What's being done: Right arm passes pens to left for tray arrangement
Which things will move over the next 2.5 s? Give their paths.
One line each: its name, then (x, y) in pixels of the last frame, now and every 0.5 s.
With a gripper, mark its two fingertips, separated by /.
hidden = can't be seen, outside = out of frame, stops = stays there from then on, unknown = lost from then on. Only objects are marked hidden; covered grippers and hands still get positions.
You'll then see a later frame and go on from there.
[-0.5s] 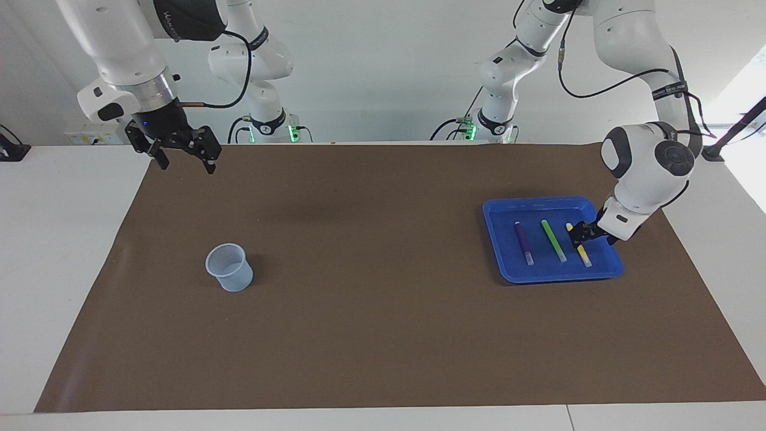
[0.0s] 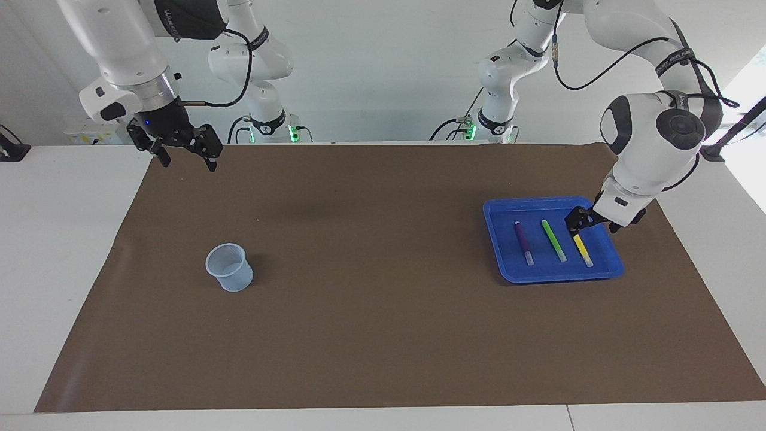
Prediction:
robot's left gripper: (577, 227)/(615, 223) (572, 165)/(614, 160) (569, 156)/(608, 153) (566, 151)/(606, 148) stops

